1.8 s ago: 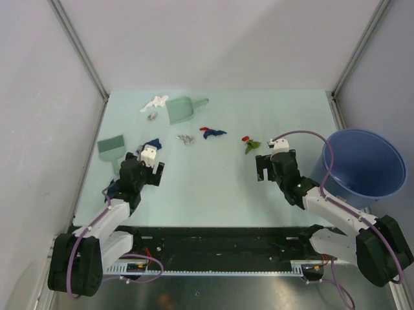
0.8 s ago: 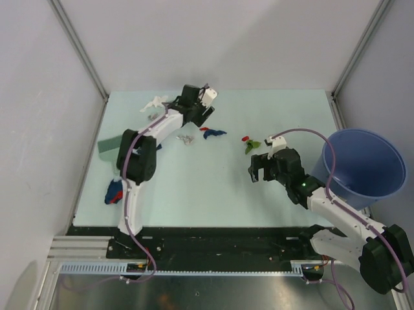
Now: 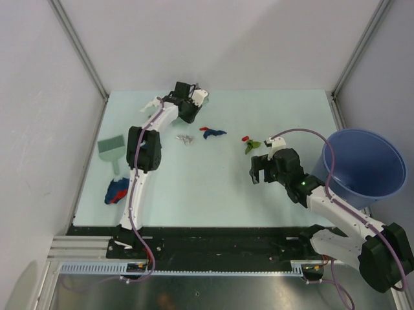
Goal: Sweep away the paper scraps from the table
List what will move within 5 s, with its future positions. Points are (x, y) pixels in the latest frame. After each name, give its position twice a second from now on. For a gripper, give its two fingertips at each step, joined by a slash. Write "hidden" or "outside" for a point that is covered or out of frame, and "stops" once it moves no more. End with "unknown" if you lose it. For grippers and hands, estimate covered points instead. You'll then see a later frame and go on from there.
green dustpan: (183, 109) (184, 103) (205, 125) (210, 152) (209, 174) (209, 181) stops
green hand brush: (112, 150) (112, 150) (112, 150) (112, 150) (112, 150) (112, 150) (112, 150) (112, 150) (113, 150) (114, 143) (136, 128)
robot's left gripper: (191, 119)/(194, 121) (196, 113)/(196, 113) (210, 144)/(210, 144) (207, 168)/(207, 168) (206, 192)/(206, 192) (210, 178)/(209, 199) (128, 145)/(150, 151) (105, 168)/(126, 164) (110, 167)/(121, 163) (116, 163)/(117, 163) (128, 142)/(129, 142)
robot's right gripper: (251, 172)/(271, 166) (248, 163)/(269, 159) (246, 116)/(257, 120) (239, 130)/(254, 131) (249, 155)/(266, 151) (251, 161)/(268, 158) (243, 168)/(262, 164) (240, 170)/(259, 166) (242, 172)/(261, 168) (243, 171)/(262, 167) (239, 163)/(256, 161)

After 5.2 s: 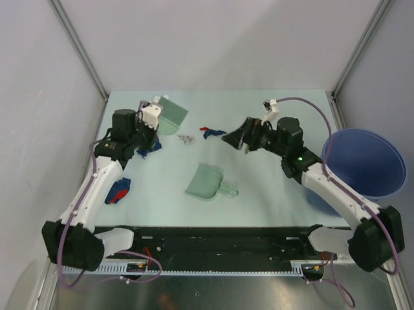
green hand brush: (168, 118) (187, 125) (190, 121) (200, 120) (189, 128) (182, 129) (182, 125) hidden (121, 151) (98, 165) (90, 178)
robot's left gripper: (155, 137)/(156, 138) (174, 143)/(174, 143) (173, 140)/(174, 141) (161, 126)/(173, 150) (164, 149)/(165, 157) (164, 150)/(166, 152) (167, 150)/(167, 150) (156, 121)/(156, 121) (130, 138)/(130, 138) (91, 163)/(91, 163) (81, 177)/(81, 177)
robot's right gripper: (222, 138)/(236, 137) (191, 126)/(198, 129) (186, 128)/(188, 129) (205, 123)/(205, 123) (191, 131)/(192, 132) (184, 135)/(184, 136) (184, 130)/(184, 132) (215, 129)/(231, 127) (228, 183)/(243, 167) (228, 201)/(237, 182) (233, 199)/(234, 195)

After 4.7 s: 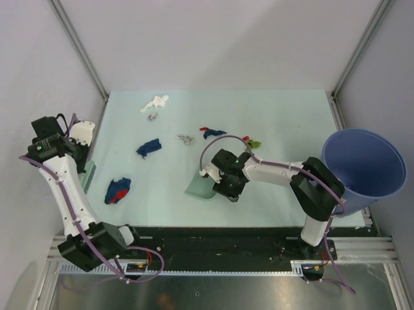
green dustpan: (208, 183) (197, 186) (196, 188) (200, 190) (200, 191) (195, 190) (198, 178) (234, 122) (289, 92) (347, 93) (370, 108)
green hand brush: (85, 174) (94, 182) (115, 184) (143, 180) (150, 184) (155, 187) (162, 179) (153, 168) (155, 168) (163, 174) (163, 173)
large blue and red paper scrap: (117, 191) (117, 191) (130, 189) (161, 190) (178, 192) (182, 192) (193, 182) (226, 128) (279, 96) (334, 95) (355, 108)
robot's left gripper: (81, 169)/(81, 169) (86, 180)/(86, 180) (114, 177)/(114, 177) (143, 168)/(143, 168) (135, 160)/(135, 160) (154, 174)/(154, 174) (156, 163)/(156, 163) (140, 141)/(140, 141) (148, 159)/(148, 159) (159, 161)/(159, 161) (159, 161)/(159, 161)
robot's right gripper: (232, 200)/(236, 191) (225, 200)/(227, 195) (225, 199)/(226, 194) (228, 199)/(230, 194) (231, 202)/(232, 197) (218, 199)/(219, 194) (221, 196)/(223, 190) (239, 170)/(243, 165) (302, 127)/(309, 126) (338, 141)/(345, 142) (351, 151)/(359, 154)

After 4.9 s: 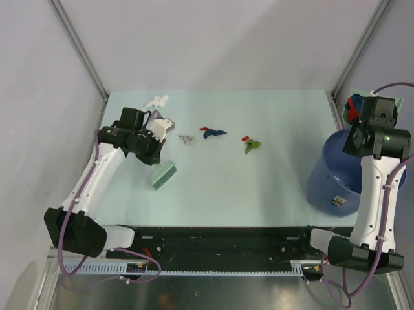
green dustpan: (371, 108) (366, 108) (362, 108) (357, 106) (358, 105) (359, 104) (345, 103) (304, 102) (261, 117) (220, 164) (214, 172)
green hand brush: (163, 173) (163, 173) (163, 172) (164, 171) (176, 169) (188, 167) (185, 161) (167, 153) (150, 147) (139, 147) (139, 149)
large blue and red paper scrap: (355, 108) (352, 108) (350, 107) (347, 107) (350, 107) (352, 107) (339, 106) (300, 103) (257, 118) (215, 167) (210, 176)
robot's left gripper: (159, 161)/(159, 161) (159, 161)/(159, 161) (159, 161)/(159, 161) (159, 160)/(159, 160) (159, 160)/(159, 160) (187, 147)/(187, 147) (181, 144)/(181, 144) (172, 143)/(172, 143) (154, 136)/(154, 136) (144, 138)/(144, 138) (144, 138)/(144, 138)
robot's right gripper: (351, 151)/(358, 153) (343, 147)/(349, 150) (335, 144)/(341, 147) (328, 142)/(333, 144) (330, 140)/(335, 143) (333, 141)/(339, 143) (332, 144)/(338, 147) (330, 137)/(337, 138) (263, 154)/(269, 151) (236, 190)/(240, 186) (232, 197)/(239, 190)

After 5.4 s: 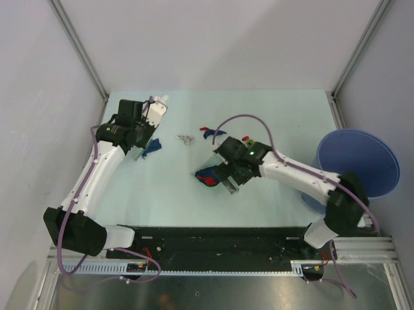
green dustpan: (214, 172) (214, 172) (214, 172) (214, 172) (214, 172) (214, 172) (214, 172) (214, 172) (214, 173) (212, 174) (219, 161)
blue plastic bin: (351, 173) (351, 173) (350, 169) (327, 139) (298, 110) (293, 110) (294, 113) stops
large blue and red paper scrap: (210, 176) (210, 176) (210, 176) (210, 176) (210, 176) (210, 176) (210, 176) (210, 176) (210, 177) (209, 177) (213, 162)
robot's right gripper: (232, 188)/(250, 173) (297, 132)/(326, 135) (318, 154)/(322, 155) (292, 123)/(292, 123) (272, 109)/(273, 109) (265, 114)/(265, 113) (259, 119)/(278, 107) (227, 136)/(247, 117) (226, 189)/(239, 173) (228, 192)/(234, 185) (235, 178)/(239, 174)

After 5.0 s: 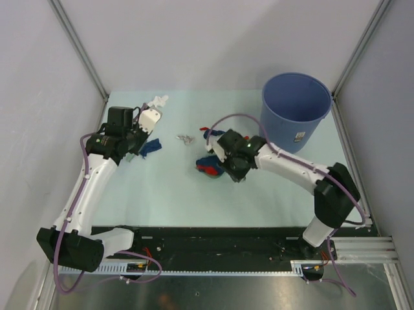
green dustpan: (216, 165) (267, 93) (310, 76) (316, 69) (341, 33) (339, 43) (314, 55) (252, 94) (235, 158) (228, 164) (220, 159)
green hand brush: (133, 150) (135, 150) (138, 151) (140, 151) (180, 133) (238, 132) (238, 138) (206, 143) (194, 136) (195, 136) (201, 140)
large blue and red paper scrap: (211, 165) (261, 90) hidden hidden hidden hidden hidden hidden hidden hidden hidden
green and red paper scrap: (248, 143) (248, 143) (248, 143) (248, 143) (248, 143) (248, 143) hidden (212, 142) (208, 144) (209, 147) (212, 151)
small blue and red paper scrap: (212, 132) (212, 132) (212, 132) (212, 132) (212, 132) (212, 132) (212, 132) (199, 131) hidden hidden hidden
robot's left gripper: (137, 142)/(137, 142) (139, 142)/(139, 142) (141, 143)/(141, 143) (142, 144)/(142, 144) (167, 130)/(167, 130) (234, 123)/(234, 123) (230, 124)/(230, 124) (190, 131)/(190, 131) (185, 125)/(185, 125) (195, 118)/(195, 118) (202, 129)/(202, 129)
robot's right gripper: (236, 179)/(239, 175) (275, 113)/(280, 111) (332, 105)/(337, 100) (345, 85)/(347, 79) (355, 70)/(362, 66) (345, 87)/(352, 85) (330, 92)/(337, 90) (261, 117)/(267, 113) (250, 183)/(254, 181) (250, 190)/(255, 187) (239, 178)/(242, 175)

